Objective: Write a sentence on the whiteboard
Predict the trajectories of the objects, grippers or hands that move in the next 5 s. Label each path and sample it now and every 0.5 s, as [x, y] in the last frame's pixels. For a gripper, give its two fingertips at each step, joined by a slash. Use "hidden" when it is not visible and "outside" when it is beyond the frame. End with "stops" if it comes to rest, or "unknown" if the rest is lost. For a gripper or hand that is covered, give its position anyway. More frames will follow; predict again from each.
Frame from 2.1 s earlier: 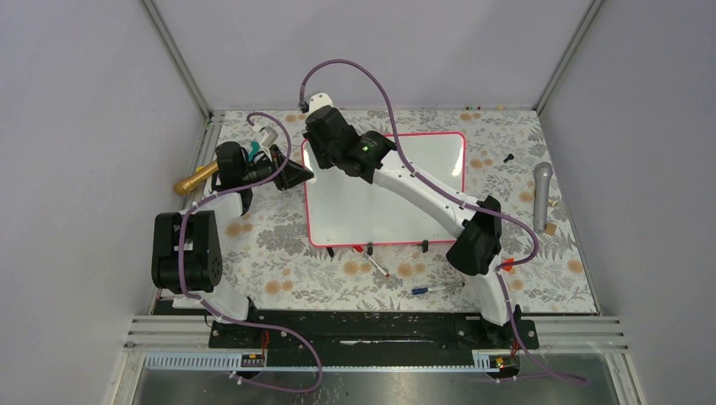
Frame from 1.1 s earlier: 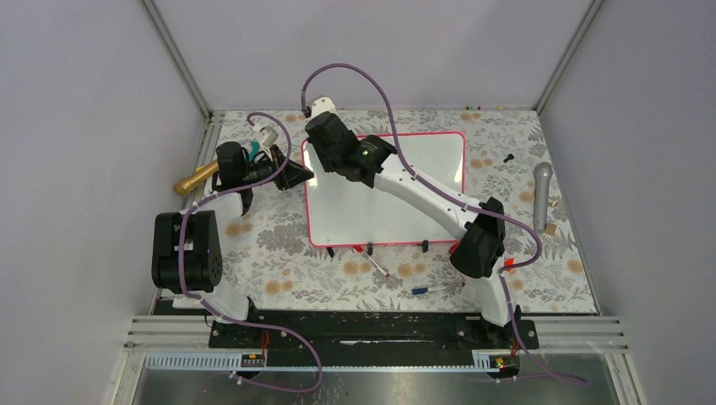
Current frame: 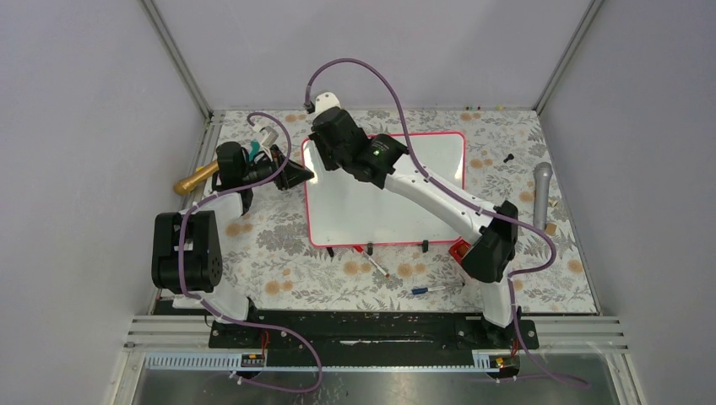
robot's left gripper: [312, 171]/[314, 173] [312, 171]/[314, 173] [312, 171]/[314, 173] [312, 171]/[314, 173] [312, 171]/[314, 173] [312, 171]/[314, 174] [312, 172]/[314, 174] [312, 172]/[314, 174] [312, 172]/[314, 174] [318, 176]/[320, 178] [322, 181]/[323, 184]
robot's right gripper: [327, 152]/[329, 151] [326, 155]/[328, 154] [327, 154]/[328, 153] [327, 152]/[329, 151] [328, 155]/[329, 154] [328, 155]/[329, 154] [331, 161]/[333, 160] [336, 167]/[338, 166] [334, 164]/[336, 163] [373, 167]/[375, 166] [361, 167]/[363, 166]

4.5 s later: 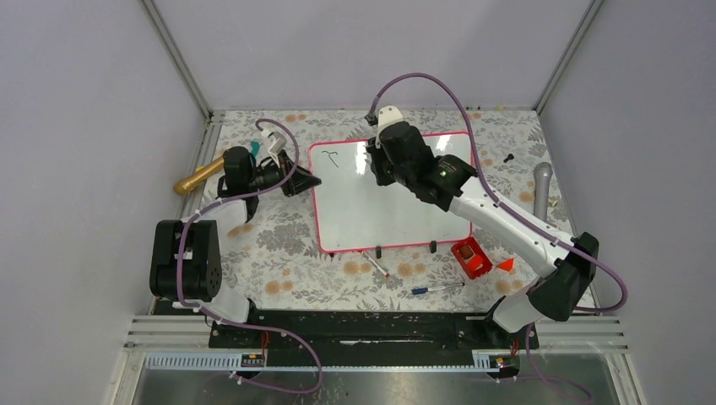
robot's left gripper: [319, 177]/[321, 179] [322, 182]/[323, 184] [319, 186]/[321, 188] [319, 195]/[329, 203] [307, 194]/[323, 205] [262, 187]/[288, 181] [250, 195]/[276, 177] [278, 190]/[298, 177] [280, 205]/[300, 190] [303, 199]/[321, 194] [309, 205]/[326, 202]
robot's right gripper: [373, 167]/[375, 166] [360, 168]/[362, 167] [356, 171]/[358, 170] [355, 170]/[357, 169] [358, 169]/[360, 168] [365, 165]/[367, 164] [371, 166]/[373, 165] [369, 170]/[371, 169] [365, 176]/[367, 175] stops

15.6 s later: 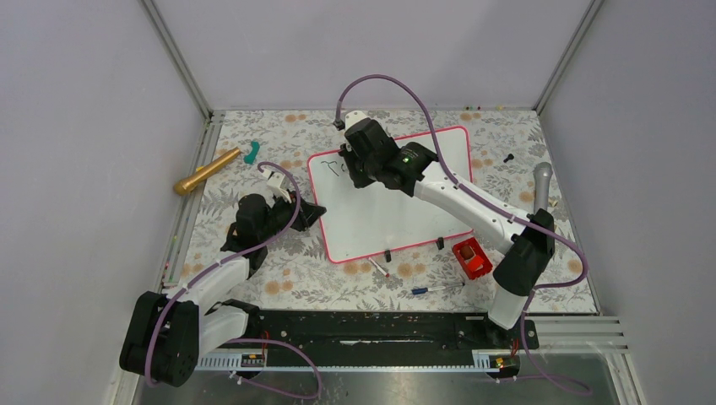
robot's right gripper: [353, 175]/[355, 174] [356, 174]/[358, 173] [357, 167]/[359, 166] [355, 166]/[357, 165] [352, 168]/[353, 167] [352, 167]/[354, 166] [354, 166]/[356, 165] [357, 169]/[359, 168] [357, 171]/[359, 171] [363, 171]/[365, 170] [366, 167]/[368, 166]

